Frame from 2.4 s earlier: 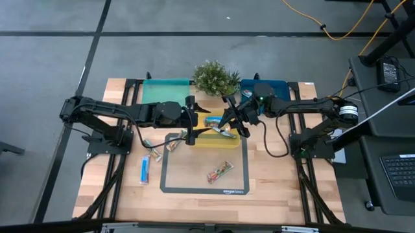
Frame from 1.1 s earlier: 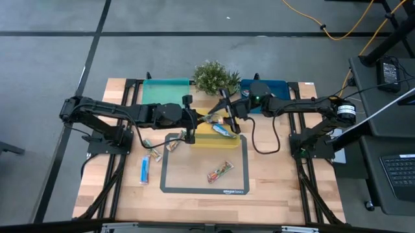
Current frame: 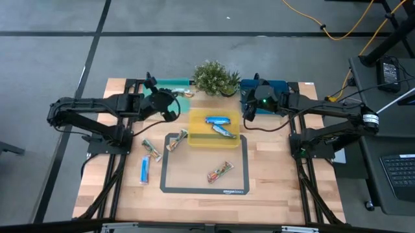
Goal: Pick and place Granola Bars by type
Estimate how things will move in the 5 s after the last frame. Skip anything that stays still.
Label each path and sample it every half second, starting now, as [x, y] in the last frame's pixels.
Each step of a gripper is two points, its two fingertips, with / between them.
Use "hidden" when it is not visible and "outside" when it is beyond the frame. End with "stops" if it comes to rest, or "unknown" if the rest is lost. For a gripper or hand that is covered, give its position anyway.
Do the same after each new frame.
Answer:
green-wrapped granola bar: [182, 93] [174, 81] [170, 84] [169, 87] stops
robot's left gripper: [172, 90]/[172, 91] [165, 81]/[165, 81] [164, 84]/[164, 84] [165, 88]/[165, 89] [157, 83]/[160, 89] [159, 93]/[164, 100] [165, 123]/[169, 131] [170, 136]/[172, 145] [170, 134]/[173, 144] [175, 138]/[177, 149] [175, 136]/[176, 146]
robot's right gripper: [241, 101]/[245, 92] [240, 103]/[244, 95] [240, 105]/[243, 96] [240, 105]/[244, 96] [240, 105]/[243, 96] [237, 110]/[241, 102] [232, 124]/[234, 114] stops

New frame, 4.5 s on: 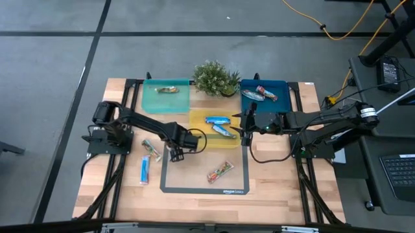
robot's left gripper: [175, 138]/[177, 149] [175, 136]/[176, 146] [174, 138]/[175, 142] [165, 133]/[165, 135] [163, 127]/[164, 129] [157, 98]/[159, 100] [148, 69]/[150, 70] [147, 74]/[149, 75] [150, 84]/[152, 85] [153, 89]/[155, 90] [152, 95]/[153, 96]

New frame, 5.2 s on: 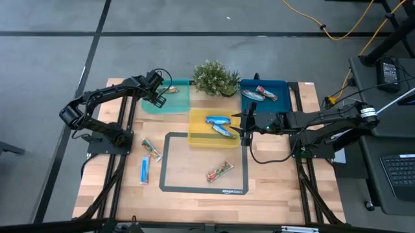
green-wrapped granola bar: [152, 150] [152, 150] [152, 150] [152, 150] [152, 150] [152, 150] [152, 150] hidden hidden hidden [173, 145]
robot's left gripper: [151, 95]/[153, 96] [150, 95]/[154, 98] [147, 92]/[152, 96] [144, 106]/[147, 111] [147, 129]/[148, 134] [139, 145]/[139, 151] [144, 143]/[144, 152] [151, 142]/[150, 154] [157, 146]/[155, 157] [154, 150]/[153, 159] [158, 153]/[158, 155]

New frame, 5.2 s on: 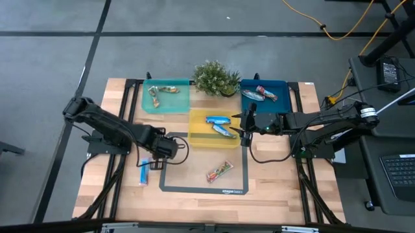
green-wrapped granola bar: [173, 145] [174, 127] [169, 97] hidden hidden hidden hidden [176, 96] stops
robot's left gripper: [165, 151]/[165, 153] [177, 135]/[177, 137] [175, 89]/[176, 91] [166, 72]/[168, 73] [161, 64]/[162, 65] [161, 80]/[162, 80] [166, 86]/[166, 87] [175, 93]/[176, 94] [179, 95]/[180, 96] [172, 94]/[175, 99] [166, 97]/[169, 103]

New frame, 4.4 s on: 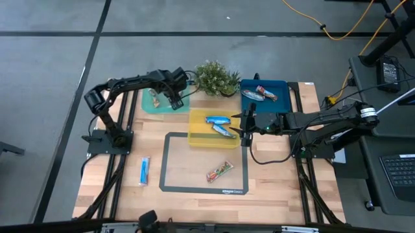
blue-wrapped granola bar: [144, 171] [144, 171] [144, 171] [144, 171] [144, 171] [144, 171] [144, 170] [146, 167] [148, 163] [160, 150] [177, 140]
robot's left gripper: [174, 94]/[176, 98] [167, 96]/[170, 102] [158, 107]/[161, 113] [153, 139]/[154, 145] [147, 161]/[149, 168] [133, 165]/[137, 171] [140, 172]/[146, 182] [141, 171]/[145, 179] [143, 172]/[143, 173] [158, 158]/[158, 158] [176, 143]/[177, 144]
robot's right gripper: [230, 127]/[231, 117] [230, 127]/[231, 117] [230, 127]/[231, 117] [230, 128]/[232, 118] [231, 128]/[233, 118] [231, 128]/[233, 118] [230, 127]/[231, 117] [230, 127]/[231, 117] [229, 127]/[231, 117] [222, 128]/[223, 117] [213, 147]/[208, 136]

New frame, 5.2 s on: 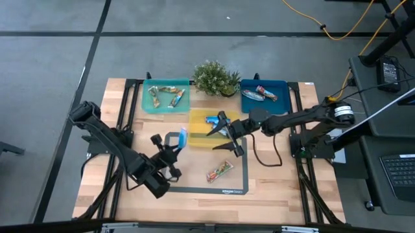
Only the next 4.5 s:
blue-wrapped granola bar: [182, 139] [191, 148] [194, 151] [201, 151] [204, 155] [204, 154] [204, 153] [204, 153] [215, 136] [231, 113]
robot's left gripper: [182, 144]/[183, 145] [190, 151]/[190, 152] [195, 155]/[195, 156] [199, 153]/[199, 154] [203, 158]/[204, 159] [203, 156]/[203, 157] [203, 156]/[203, 157] [202, 157]/[204, 163] [193, 160]/[196, 172] [187, 157]/[191, 168]
robot's right gripper: [212, 148]/[207, 136] [212, 151]/[203, 135] [203, 152]/[195, 137] [207, 158]/[197, 143] [207, 158]/[197, 144] [206, 157]/[198, 145] [204, 154]/[200, 149] [203, 153]/[201, 149] [203, 142]/[201, 138] [235, 105]/[235, 101]

